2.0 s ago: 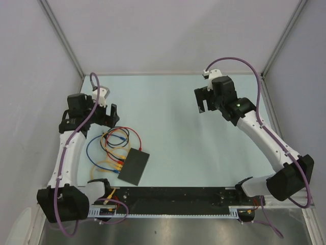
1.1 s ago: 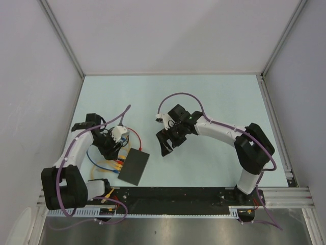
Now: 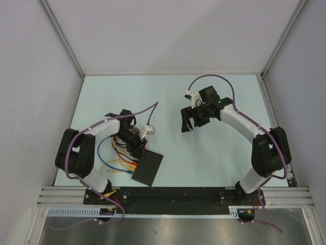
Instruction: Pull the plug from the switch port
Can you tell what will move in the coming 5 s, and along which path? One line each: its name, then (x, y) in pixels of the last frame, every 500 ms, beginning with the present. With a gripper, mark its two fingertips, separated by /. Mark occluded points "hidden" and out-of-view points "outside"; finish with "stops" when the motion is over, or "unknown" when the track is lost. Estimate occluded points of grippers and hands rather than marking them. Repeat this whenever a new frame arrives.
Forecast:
black network switch: (147, 167) (147, 167) (147, 167) (147, 167) (149, 159) (166, 138) (168, 132) stops
blue cable: (115, 154) (115, 154) (115, 154) (115, 154) (117, 148) (130, 134) (133, 131) stops
red cable: (130, 144) (130, 144) (130, 144) (130, 144) (132, 138) (140, 122) stops
black cable: (125, 142) (125, 142) (125, 142) (125, 142) (127, 138) (136, 123) stops
yellow cable: (125, 144) (125, 144) (125, 144) (125, 144) (127, 137) (137, 124) (139, 121) stops
yellow cable: (114, 179) (114, 179) (114, 179) (114, 179) (117, 174) (136, 157) (142, 153) stops
yellow cable: (125, 160) (125, 160) (125, 160) (125, 160) (128, 155) (142, 139) (146, 135) stops
robot's left gripper: (141, 157)/(143, 160) (142, 133)/(145, 135) (118, 120)/(126, 120) (117, 116)/(125, 116) (118, 116)/(125, 116) (125, 118)/(132, 118) (146, 109)/(152, 111) (153, 118)/(157, 119) (150, 119)/(154, 121) (149, 125)/(154, 127) (153, 127)/(156, 128)
robot's right gripper: (182, 131)/(193, 126) (170, 151)/(177, 138) (149, 175)/(153, 159) (139, 184)/(143, 167) (144, 172)/(150, 157) (163, 150)/(170, 137) (179, 126)/(189, 116) (173, 108)/(179, 105) (167, 114)/(168, 114) (167, 123)/(167, 123) (167, 125)/(167, 125)

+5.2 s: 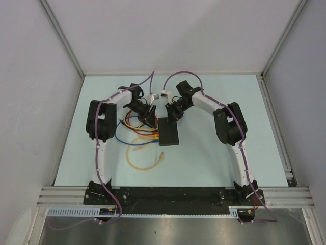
blue cable: (133, 131) (134, 131) (134, 131) (134, 131) (135, 132) (137, 133) (136, 134) (135, 135) (134, 137) (132, 138) (132, 138)
yellow cable: (139, 121) (140, 121) (140, 121) (140, 121) (141, 122) (141, 123) (139, 124) (134, 125) (120, 126) (100, 137) (97, 145)
yellow cable: (144, 153) (144, 153) (145, 153) (145, 153) (146, 154) (148, 155) stops
robot's left gripper: (153, 127)/(157, 128) (154, 128)/(157, 128) (157, 127)/(157, 127) (156, 127)/(157, 127) (157, 130)/(158, 130) (158, 130)/(158, 130) (152, 134)/(152, 134) (148, 133)/(148, 133) (119, 123)/(119, 123) (109, 143)/(109, 143) (104, 149)/(104, 149)

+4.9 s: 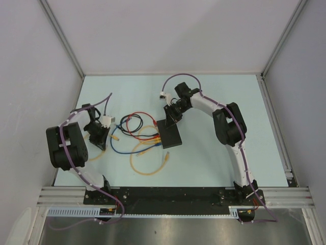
robot's left gripper: (104, 149)/(104, 149) (120, 124)/(126, 127) (149, 122)/(155, 125) (153, 122)/(158, 124) (153, 131)/(158, 131) (155, 132)/(159, 132) stops
robot's right gripper: (166, 128)/(167, 127) (171, 124)/(176, 120) (178, 117)/(186, 114) (174, 122)/(175, 122) (170, 132)/(170, 132) (170, 135)/(170, 135) stops

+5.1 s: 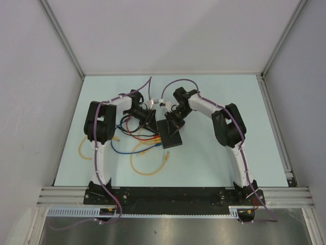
blue cable: (132, 138) (132, 138) (132, 138) (132, 139) (131, 140) (129, 143) stops
black cable: (135, 126) (135, 126) (135, 126) (134, 127) (126, 128) (109, 128) (101, 139) stops
robot's left gripper: (156, 132)/(158, 132) (158, 134)/(160, 134) (159, 135)/(159, 134) (155, 136)/(155, 136) (148, 135)/(148, 135) (118, 134)/(118, 134) (110, 142)/(115, 144) (143, 126)/(147, 128) (156, 135)/(159, 136) (159, 138)/(160, 138) (160, 138)/(161, 138)

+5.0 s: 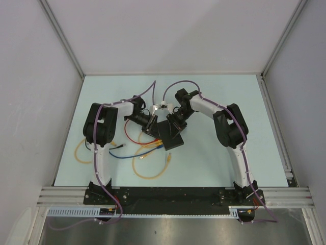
red cable: (142, 130) (140, 130) (128, 129) (101, 132) (93, 151) (94, 155) stops
robot's left gripper: (160, 138)/(161, 138) (160, 139)/(160, 139) (147, 136)/(147, 136) (122, 128)/(122, 128) (119, 134)/(124, 136) (151, 134)/(155, 136) (159, 136)/(161, 136) (160, 140)/(162, 140) (161, 141)/(161, 141) (160, 141)/(160, 141) (158, 141)/(158, 141)

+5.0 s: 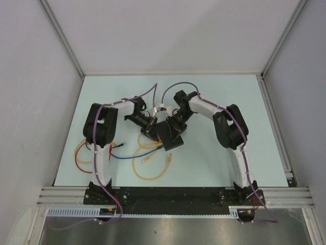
yellow cable: (151, 161) (149, 159) (129, 147) (124, 146) stops
yellow cable: (150, 144) (150, 144) (149, 144) (149, 143) (149, 143) (149, 144) (150, 144) (149, 145) (149, 146) (144, 145) (132, 143)
robot's left gripper: (158, 141)/(158, 141) (152, 139)/(152, 139) (118, 126)/(118, 126) (88, 140)/(91, 140) (128, 113)/(134, 116) (153, 137)/(156, 138) (160, 144)/(162, 145) (162, 144)/(162, 144) (161, 144)/(161, 144) (149, 146)/(149, 146) (122, 121)/(122, 121)

